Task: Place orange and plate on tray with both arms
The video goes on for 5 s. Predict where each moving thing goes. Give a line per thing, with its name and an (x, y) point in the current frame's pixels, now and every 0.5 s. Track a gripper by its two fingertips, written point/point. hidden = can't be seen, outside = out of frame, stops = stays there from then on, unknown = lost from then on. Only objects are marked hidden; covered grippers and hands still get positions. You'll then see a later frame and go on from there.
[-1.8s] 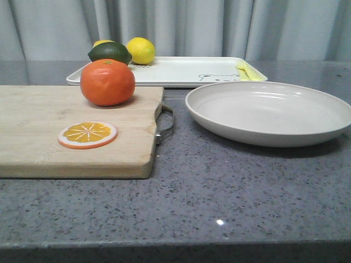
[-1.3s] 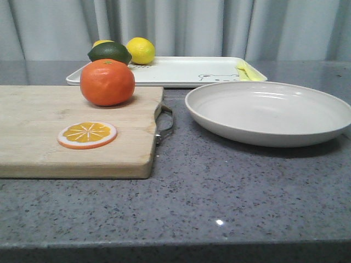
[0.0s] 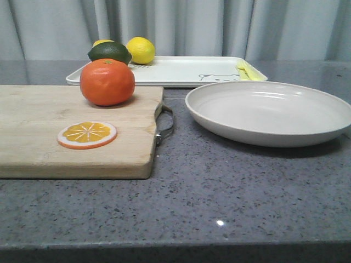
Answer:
whole orange: (108, 82) (108, 82) (108, 82) (108, 82) (108, 82) (108, 82) (109, 76) (138, 77) (185, 85) (231, 94) (250, 97)
robot's left gripper: outside outside outside outside (86, 39)/(125, 32) (93, 73)/(131, 69) (96, 77)/(126, 73) (161, 43)/(193, 38) (241, 79)/(278, 78) (238, 79)/(286, 78) (232, 43)/(277, 40)

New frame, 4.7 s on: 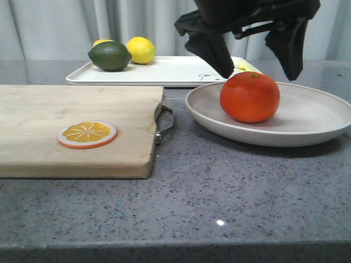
whole orange: (250, 97) (250, 97) (250, 97) (250, 97) (250, 97) (250, 97) (234, 85) (196, 58) (174, 50) (163, 54) (157, 59)
round white plate: (270, 113) (270, 113) (270, 113) (270, 113) (270, 113) (269, 113) (258, 99) (230, 66) (210, 55) (194, 59) (184, 66)
robot's left gripper: (239, 74)/(288, 73) (221, 22)/(250, 18) outside outside outside stops
robot's right gripper: outside outside outside outside (345, 81)/outside (335, 111)/outside (335, 101)/(340, 102) (297, 52)/(300, 53) (256, 42)/(257, 42) (232, 63)/(233, 64) (227, 61)/(235, 65)

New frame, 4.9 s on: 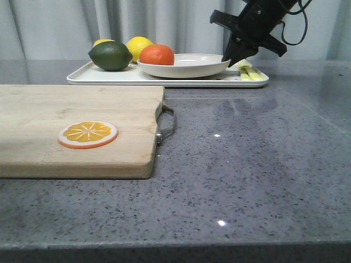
robot's right gripper: (229, 62)/(234, 65) (231, 48)/(241, 52) (261, 26)/(261, 26) outside outside outside outside stops

